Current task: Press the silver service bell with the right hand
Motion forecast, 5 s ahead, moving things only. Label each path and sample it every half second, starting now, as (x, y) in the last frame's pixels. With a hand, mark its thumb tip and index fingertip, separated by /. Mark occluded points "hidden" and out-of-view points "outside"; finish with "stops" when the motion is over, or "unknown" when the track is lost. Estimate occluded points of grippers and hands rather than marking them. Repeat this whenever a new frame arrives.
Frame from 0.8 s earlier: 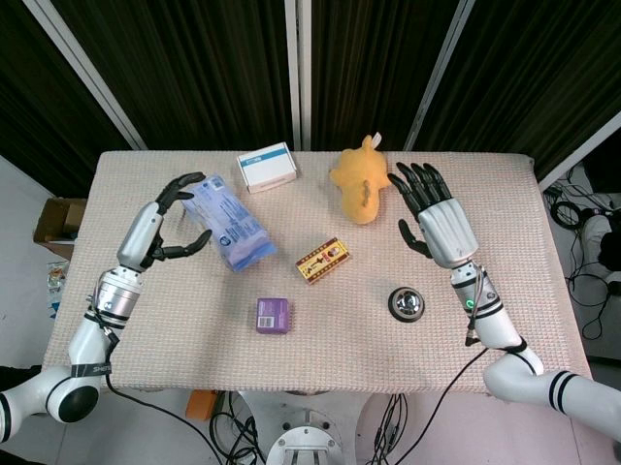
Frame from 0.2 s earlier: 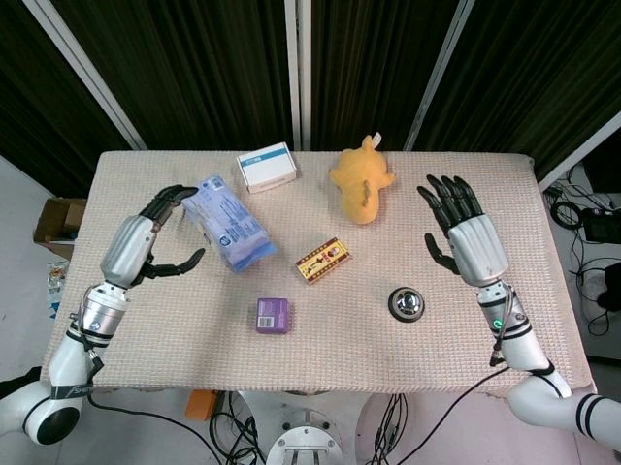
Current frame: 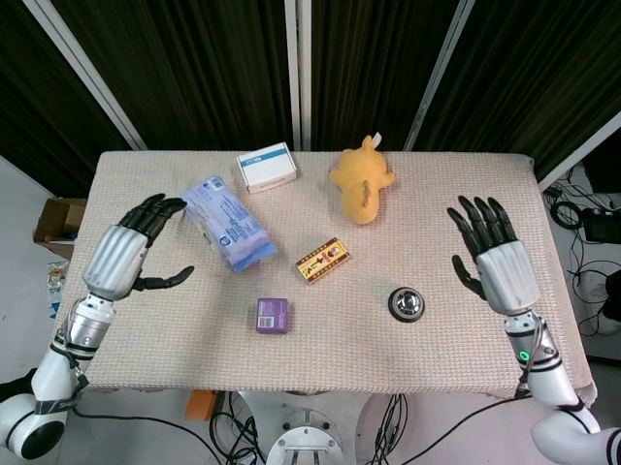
left hand: (193, 267)/(186, 202) (114, 339)/(88, 274) (118, 345)/(92, 280) (117, 344)/(91, 280) (117, 344)/(91, 280) (118, 344)/(93, 280) (118, 345)/(92, 280) (119, 347)/(94, 282) (120, 347)/(94, 282) (117, 347)/(91, 282) (115, 351)/(86, 285)
right hand: (455, 256)/(448, 208) (508, 311)/(497, 267) (453, 336)/(423, 297) (447, 336)/(415, 299) (443, 335)/(412, 300) (444, 334)/(414, 300) (443, 334)/(413, 300) (443, 336)/(411, 300) (444, 333)/(414, 297) (454, 322)/(428, 281) (566, 334)/(561, 283)

